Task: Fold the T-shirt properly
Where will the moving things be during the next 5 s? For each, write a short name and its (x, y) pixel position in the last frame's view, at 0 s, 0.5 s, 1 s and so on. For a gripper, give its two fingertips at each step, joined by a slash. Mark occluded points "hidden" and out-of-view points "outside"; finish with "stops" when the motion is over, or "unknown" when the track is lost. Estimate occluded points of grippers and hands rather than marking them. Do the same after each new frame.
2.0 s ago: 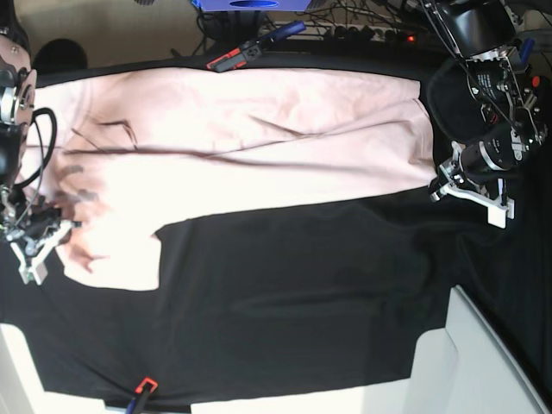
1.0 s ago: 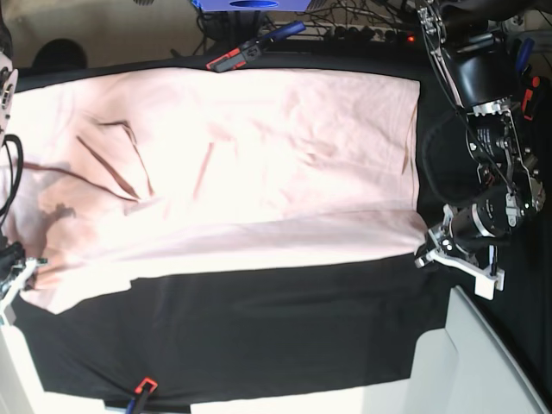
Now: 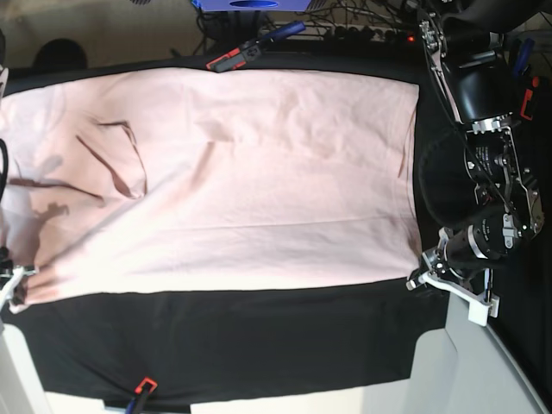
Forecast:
pale pink T-shirt: (205, 185) (204, 183) (205, 182) (207, 183) (208, 184) (206, 180) (206, 182) (206, 187) (205, 189) (203, 183) (198, 175)
robot's left gripper: (411, 284)/(410, 284) (411, 283)/(410, 284) (411, 278)/(410, 278) (417, 285)/(416, 286) (424, 285)/(422, 286) (432, 263)/(430, 263) (401, 274)/(399, 274) (396, 291)/(394, 291) (397, 300)/(395, 301) (398, 286)/(396, 286) (396, 251)/(394, 251)
robot's right gripper: (21, 296)/(19, 297) (30, 292)/(28, 293) (45, 295)/(43, 296) (47, 303)/(46, 303) (59, 315)/(58, 315) (53, 304)/(52, 305) (48, 307)/(47, 308) (43, 315)/(42, 315) (39, 321)/(38, 321) (36, 275)/(35, 275) (35, 250)/(34, 251)

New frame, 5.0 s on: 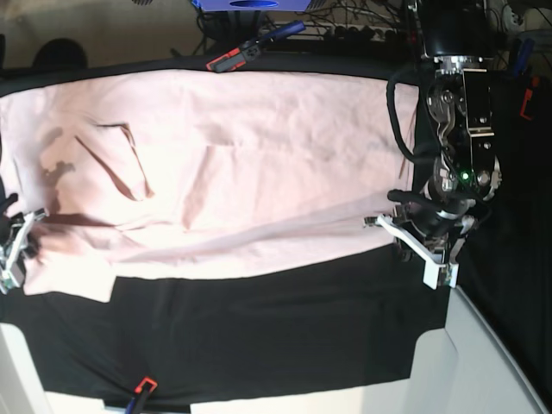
pale pink T-shirt: (198, 175) (193, 160) (194, 155) (195, 155) (195, 154) (196, 150) stops
robot's left gripper: (396, 251)/(394, 251) (388, 206)/(387, 206) (386, 178)/(384, 178) (398, 192)/(396, 192) (402, 191)/(400, 190) (394, 185)/(392, 185) (400, 182)/(399, 181) (399, 180)/(397, 179) (416, 171)/(414, 170) (408, 164)/(406, 163) (406, 164)/(404, 163)
robot's right gripper: (35, 250)/(34, 251) (23, 218)/(22, 219) (38, 189)/(37, 190) (45, 183)/(44, 184) (41, 182)/(40, 182) (27, 178)/(26, 178) (28, 173)/(27, 173) (27, 175)/(26, 175) (28, 173)/(27, 173) (28, 173)/(27, 174) (20, 172)/(19, 173)

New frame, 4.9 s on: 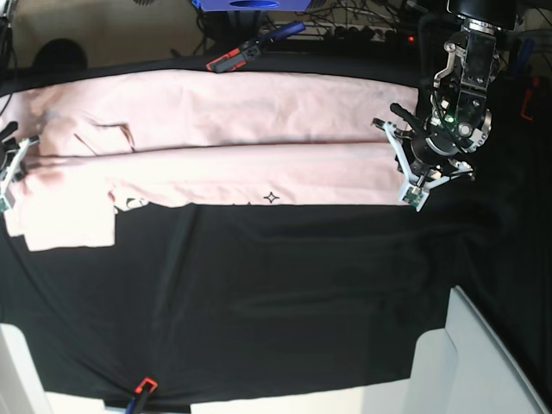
robot's left gripper: (406, 164)/(405, 163) (424, 173)/(401, 161) (466, 203)/(442, 195) (464, 194)/(439, 187) (463, 196)/(439, 189) (463, 196)/(439, 189) (462, 186)/(439, 180) (462, 197)/(438, 190) (463, 203)/(439, 196) stops
robot's right gripper: (20, 173)/(19, 173) (22, 170)/outside (22, 214)/outside (61, 250)/(31, 263) (100, 237)/(70, 254) (111, 232)/(92, 243) (102, 234)/(101, 235) (66, 229)/(64, 230) (61, 176)/(60, 177) (60, 129)/(58, 129) (89, 119)/(87, 120)

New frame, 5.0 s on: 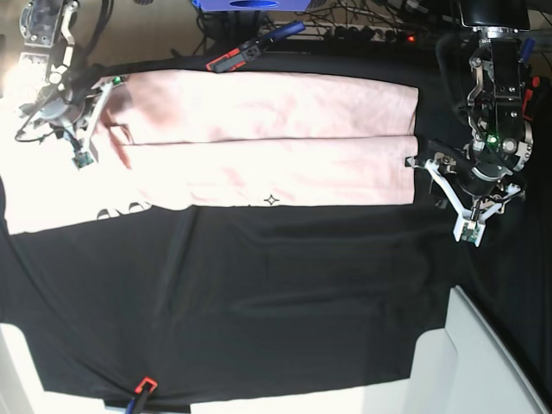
pale pink T-shirt: (203, 144) (203, 144) (203, 144) (203, 144) (203, 144) (203, 144) (205, 144) (223, 144) (258, 145) (238, 145) (224, 145)
robot's left gripper: (464, 204)/(440, 197) (462, 204)/(438, 197) (462, 185)/(462, 185) (461, 143)/(439, 146) (427, 148)/(406, 154) (406, 154)/(385, 160) (371, 149)/(369, 149) (415, 148)/(414, 148) (464, 159)/(462, 160) (410, 157)/(407, 157) (333, 163)/(330, 163)
robot's right gripper: (89, 119)/(87, 120) (66, 138)/(41, 149) (69, 132)/(50, 140) (69, 130)/(50, 138) (70, 122)/(51, 130) (70, 122)/(52, 130) (70, 124)/(51, 132) (69, 122)/(51, 130) (70, 121)/(52, 128) (71, 118)/(52, 126) (75, 115)/(57, 123)

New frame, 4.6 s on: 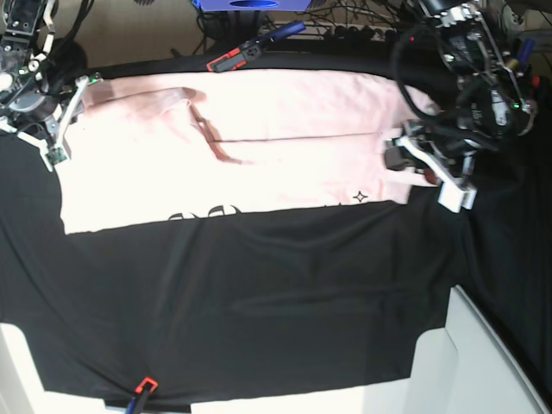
pale pink T-shirt: (235, 145) (221, 145) (208, 146) (195, 147) stops
robot's left gripper: (387, 157)/(385, 157) (316, 169)/(314, 169) (274, 172)/(272, 172) (241, 185)/(225, 183) (235, 210)/(217, 203) (476, 176)/(476, 176) (510, 113)/(510, 113) (517, 104)/(516, 104) (516, 94)/(515, 94) (509, 92)/(509, 92) (510, 94)/(510, 93)
robot's right gripper: (72, 116)/(53, 124) (75, 115)/(57, 123) (75, 116)/(56, 124) (74, 117)/(55, 124) (75, 124)/(56, 132) (121, 146)/(105, 163) (198, 167)/(189, 189) (262, 166)/(260, 189) (280, 176)/(279, 199) (271, 204)/(269, 226) (258, 198)/(256, 219)

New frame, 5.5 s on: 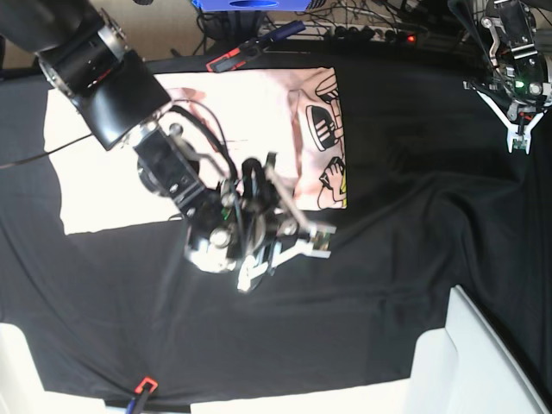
robot's right gripper: (279, 205)/(273, 228) (282, 193)/(274, 212) (279, 200)/(270, 219) (275, 187)/(266, 205) (262, 185)/(262, 186) (224, 161)/(224, 161) (198, 127)/(198, 128) (207, 97)/(188, 121) (209, 158)/(204, 163) (231, 176)/(231, 176) (224, 129)/(223, 129)

